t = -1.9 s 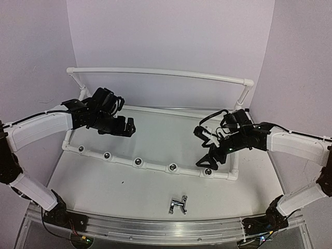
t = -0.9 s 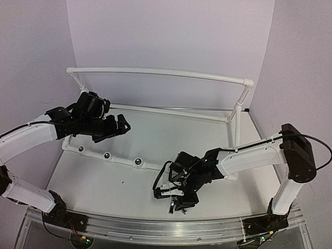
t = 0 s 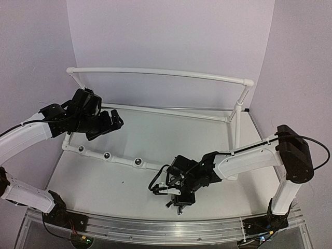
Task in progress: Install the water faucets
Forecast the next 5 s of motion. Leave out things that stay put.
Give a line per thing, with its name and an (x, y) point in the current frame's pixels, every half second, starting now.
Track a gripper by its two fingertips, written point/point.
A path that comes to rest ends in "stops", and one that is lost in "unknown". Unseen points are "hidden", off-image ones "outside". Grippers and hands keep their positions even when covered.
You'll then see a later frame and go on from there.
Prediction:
chrome faucet: (176, 204) (178, 203) (174, 178) (169, 141) (164, 107) (159, 110) (156, 113) (154, 115) (155, 118) (160, 124) (160, 125)
left gripper: (123, 123)/(111, 120) (123, 123)/(111, 120) (126, 123)/(116, 120) (130, 122)/(123, 120) (135, 122)/(131, 120) (152, 126)/(149, 123) (159, 127)/(156, 124) (157, 126)/(154, 124) (154, 129)/(153, 127) (157, 136)/(155, 133) (157, 137)/(156, 133)
right gripper: (174, 205)/(177, 201) (175, 204)/(178, 200) (172, 179)/(175, 175) (167, 142)/(170, 139) (162, 108)/(165, 106) (157, 112)/(160, 109) (154, 115)/(158, 112) (154, 118)/(158, 115) (163, 128)/(169, 117) (169, 142)/(172, 128) (167, 145)/(166, 136)

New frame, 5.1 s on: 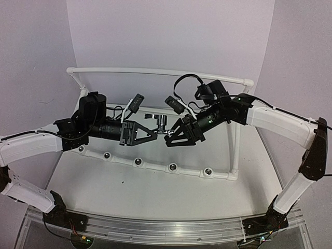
chrome faucet: (160, 125) (160, 126) (159, 128) (159, 130) (159, 130) (132, 127) hidden hidden hidden hidden hidden
left gripper: (157, 137)/(156, 133) (159, 136)/(157, 132) (161, 134)/(159, 130) (164, 135)/(162, 132) (163, 135)/(162, 133) (137, 130)/(133, 127) (131, 147)/(126, 147) (135, 152)/(131, 151) (139, 156)/(134, 156) (140, 158)/(135, 158) (139, 158)/(134, 158)
right gripper: (167, 145)/(165, 137) (167, 140)/(166, 135) (168, 138)/(166, 133) (167, 140)/(165, 136) (166, 142)/(164, 136) (177, 151)/(180, 148) (186, 160)/(191, 157) (187, 167)/(192, 162) (187, 173)/(191, 166) (187, 176)/(191, 169) (187, 176)/(190, 170)

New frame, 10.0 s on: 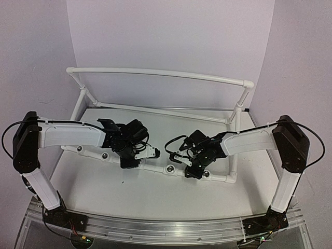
left gripper: (136, 162)/(135, 157) (135, 162)/(136, 158) (135, 157)/(134, 152) (131, 147)/(128, 146) (127, 153)/(123, 155) (132, 156)/(128, 159) (135, 157)/(132, 160) stops

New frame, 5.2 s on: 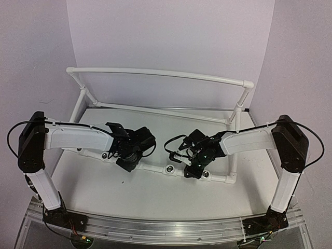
left gripper: (137, 158)/(133, 161) (137, 158)/(133, 161) (136, 157)/(133, 160) (138, 157)/(134, 159) (139, 156)/(134, 157) (139, 157)/(135, 156) (139, 158)/(135, 156) (139, 159)/(136, 156) (138, 160)/(136, 156) (138, 162)/(136, 155) (142, 156)/(137, 148)

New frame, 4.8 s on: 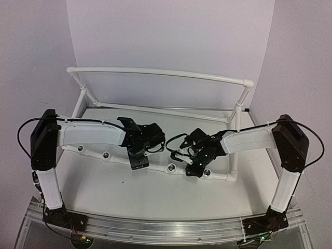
left gripper: (139, 164)/(135, 154) (145, 147)/(138, 142) (127, 150)/(111, 161) (132, 154)/(119, 168) (138, 155)/(129, 167) (138, 156)/(130, 167) (138, 157)/(132, 166) (137, 157)/(134, 164) stops

